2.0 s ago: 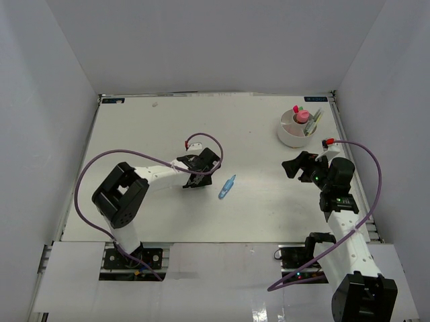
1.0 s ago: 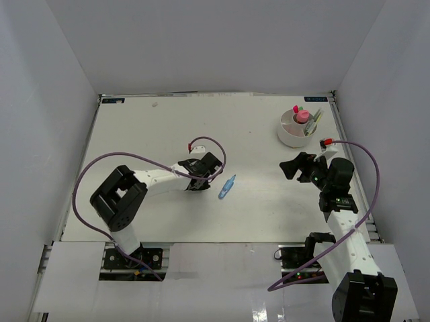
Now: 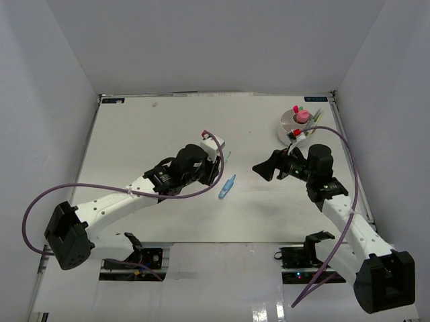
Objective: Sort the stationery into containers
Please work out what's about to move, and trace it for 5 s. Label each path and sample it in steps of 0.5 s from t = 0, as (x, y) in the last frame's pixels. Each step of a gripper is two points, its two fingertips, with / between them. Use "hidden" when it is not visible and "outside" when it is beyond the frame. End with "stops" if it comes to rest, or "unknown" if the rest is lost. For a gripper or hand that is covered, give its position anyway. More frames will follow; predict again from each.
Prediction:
green highlighter: (224, 162) (209, 183) (202, 184) (203, 183) (204, 184) (206, 175) (209, 162) (213, 160) (209, 160) stops
robot's left gripper: (213, 168)/(219, 172) (216, 168)/(222, 174) (205, 169)/(219, 178) (206, 167)/(218, 175) (208, 174)/(216, 179) (211, 172)/(215, 175) (215, 144)/(220, 146) (214, 143)/(219, 144) (206, 146)/(211, 147) stops
robot's right gripper: (253, 167)/(265, 161) (242, 163)/(254, 158) (247, 168)/(261, 163) (254, 169)/(269, 163) (256, 171)/(271, 166) (255, 172)/(270, 167) (246, 173)/(258, 167) (223, 179)/(234, 173) (206, 175)/(218, 169) (200, 172)/(213, 166) (204, 167)/(218, 161)

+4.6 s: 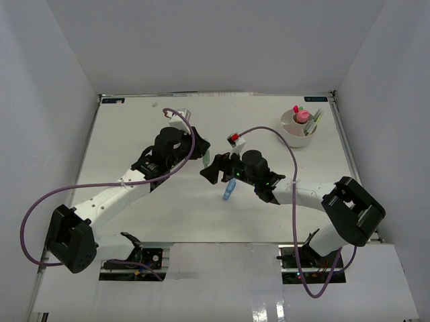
robot's right gripper: (201, 171)/(213, 165) (204, 167)/(218, 161) (206, 168)/(221, 161) (210, 172)/(224, 165) (210, 171)/(225, 164) (211, 171)/(226, 164) (212, 173)/(227, 166) (213, 174)/(227, 167) (211, 182)/(223, 172) (208, 182)/(216, 171) (207, 174)/(211, 168)

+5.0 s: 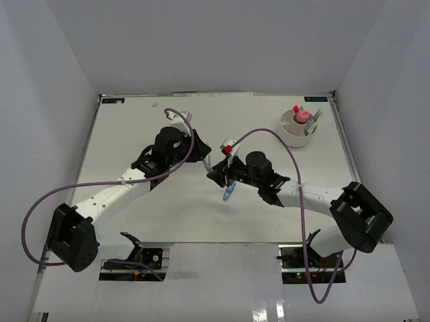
green highlighter: (208, 163) (207, 162) (206, 162) (206, 160) (206, 158) (207, 158) (208, 157) (210, 156) (213, 154) (217, 154) (222, 152)
robot's left gripper: (206, 149)/(210, 149) (205, 147)/(209, 147) (204, 147)/(208, 147) (201, 146)/(206, 146) (202, 144)/(206, 144) (203, 144)/(207, 143) (204, 145)/(209, 144) (206, 145)/(211, 144) (210, 146)/(215, 146) (214, 147)/(219, 147) (220, 145)/(224, 145)
robot's right gripper: (207, 174)/(211, 168) (207, 173)/(210, 170) (207, 173)/(209, 171) (206, 172)/(208, 170) (207, 170)/(209, 169) (207, 169)/(209, 167) (208, 167)/(210, 166) (209, 165)/(211, 164) (212, 161)/(214, 160) (215, 161)/(217, 160) (221, 158)/(223, 157)

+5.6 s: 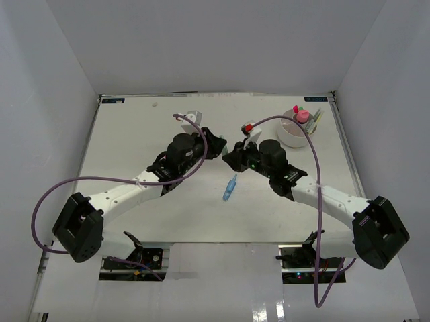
green highlighter: (224, 149) (226, 146) (228, 147) (240, 137) (273, 132) hidden hidden hidden hidden hidden (296, 129)
robot's left gripper: (222, 143)/(227, 143) (224, 140)/(228, 140) (221, 148)/(231, 149) (210, 155)/(227, 157) (199, 147)/(218, 149) (193, 147)/(212, 151) (193, 148)/(213, 152) (194, 148)/(213, 152) (194, 148)/(213, 152) (195, 149)/(214, 153) (205, 160)/(224, 166)
robot's right gripper: (223, 155)/(226, 154) (225, 152)/(227, 151) (226, 152)/(228, 151) (235, 147)/(237, 146) (275, 139)/(277, 139) (292, 132)/(295, 131) (293, 137)/(295, 135) (298, 135)/(300, 134) (298, 135)/(302, 132) (295, 133)/(300, 129) (284, 139)/(308, 130)

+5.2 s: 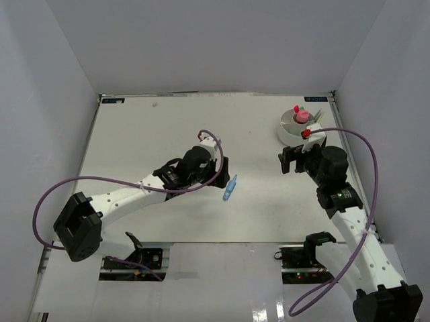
blue highlighter: (230, 188) hidden hidden hidden hidden hidden hidden (234, 148) (236, 150) (237, 154) (237, 158)
robot's left gripper: (210, 172)/(229, 178) (214, 197)/(232, 204) (219, 195)/(233, 200) (223, 195)/(233, 198) (225, 195)/(231, 197) (223, 193)/(228, 195) (226, 167)/(230, 170) (223, 158)/(228, 162) (225, 161)/(229, 165) (226, 164)/(230, 168) (227, 166)/(231, 170)
robot's right gripper: (280, 154)/(302, 146) (277, 161)/(298, 156) (276, 163)/(296, 157) (275, 164)/(295, 158) (274, 166)/(293, 159) (264, 171)/(280, 162) (258, 163)/(273, 154) (250, 170)/(263, 164) (237, 169)/(247, 160) (233, 163)/(243, 155) (234, 159)/(245, 151)

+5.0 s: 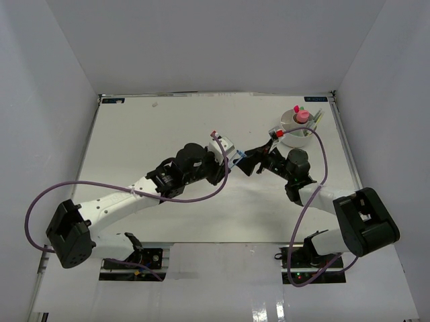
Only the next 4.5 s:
blue highlighter: (237, 158) (238, 157) (239, 156) (240, 155) (240, 157) (239, 159) (236, 160) (234, 160) (232, 164) (231, 166)
robot's right gripper: (234, 159)/(244, 151) (235, 157)/(247, 148) (237, 155)/(249, 145) (238, 153)/(251, 143) (238, 154)/(250, 144) (237, 156)/(248, 146) (237, 157)/(247, 147) (243, 153)/(258, 144) (249, 154)/(265, 145) (242, 163)/(252, 155)

